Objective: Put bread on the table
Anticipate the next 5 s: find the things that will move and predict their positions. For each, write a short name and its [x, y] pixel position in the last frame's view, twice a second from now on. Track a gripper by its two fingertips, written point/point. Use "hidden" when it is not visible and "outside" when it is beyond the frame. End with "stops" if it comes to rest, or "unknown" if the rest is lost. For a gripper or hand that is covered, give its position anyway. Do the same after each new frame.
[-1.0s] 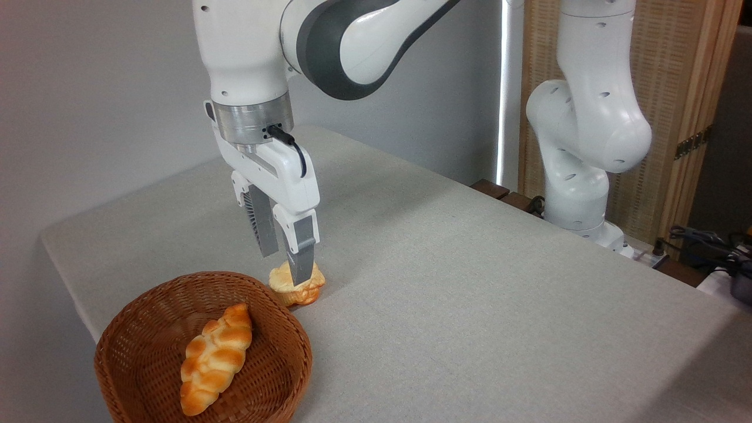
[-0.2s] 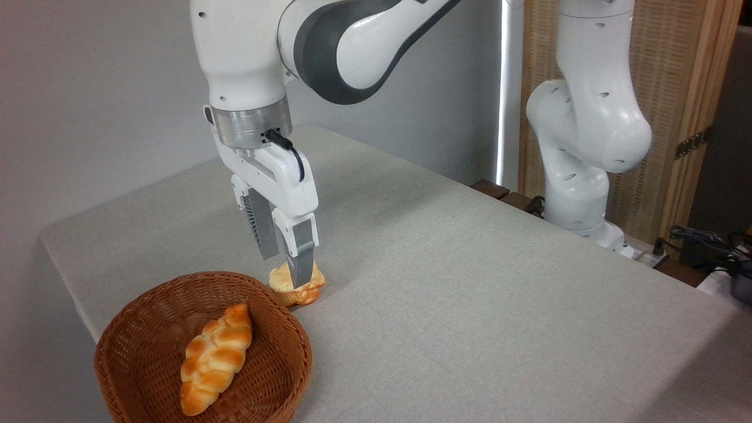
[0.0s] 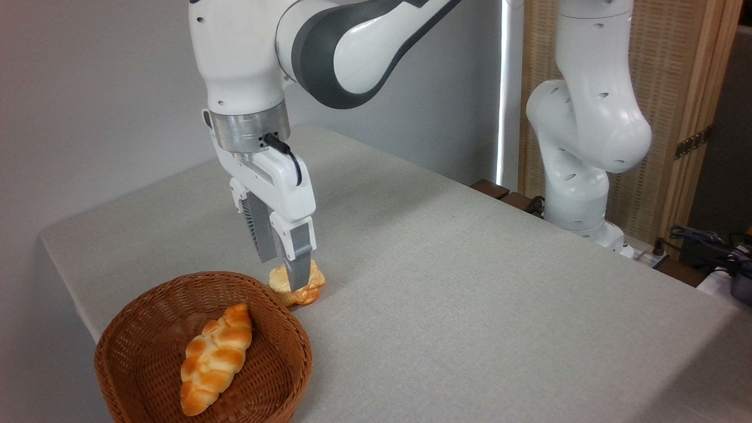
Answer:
braided bread loaf: [216, 358] [216, 358] [216, 358] [216, 358] [208, 361] [201, 365] [200, 365] [199, 365] [194, 364] [184, 336] [240, 293]
robot gripper: [268, 261]/[298, 289] [219, 270]/[262, 297] [183, 290]/[240, 311] [183, 323]/[243, 335] [175, 347]/[237, 354] [168, 350]/[227, 361] [169, 352]/[225, 363] [172, 355]/[224, 364] [175, 355]/[216, 361] [165, 325]/[205, 332] [221, 281]/[258, 290]

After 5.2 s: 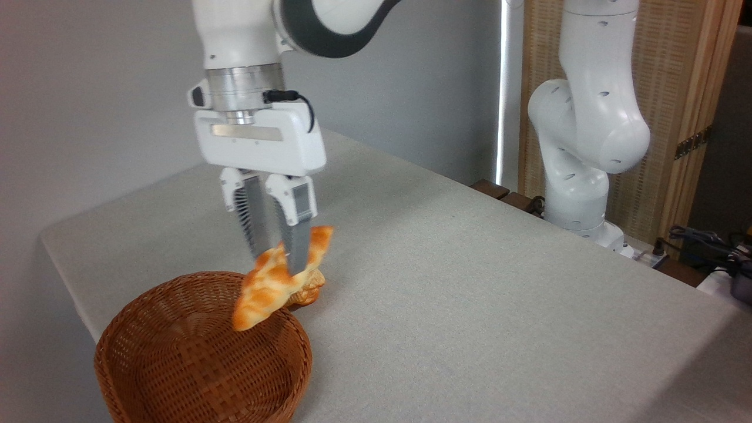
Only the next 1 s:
braided bread loaf: [281, 276] [336, 255] [359, 269]
robot gripper: [263, 264]/[296, 275] [322, 240]/[352, 254] [321, 245]/[353, 266]

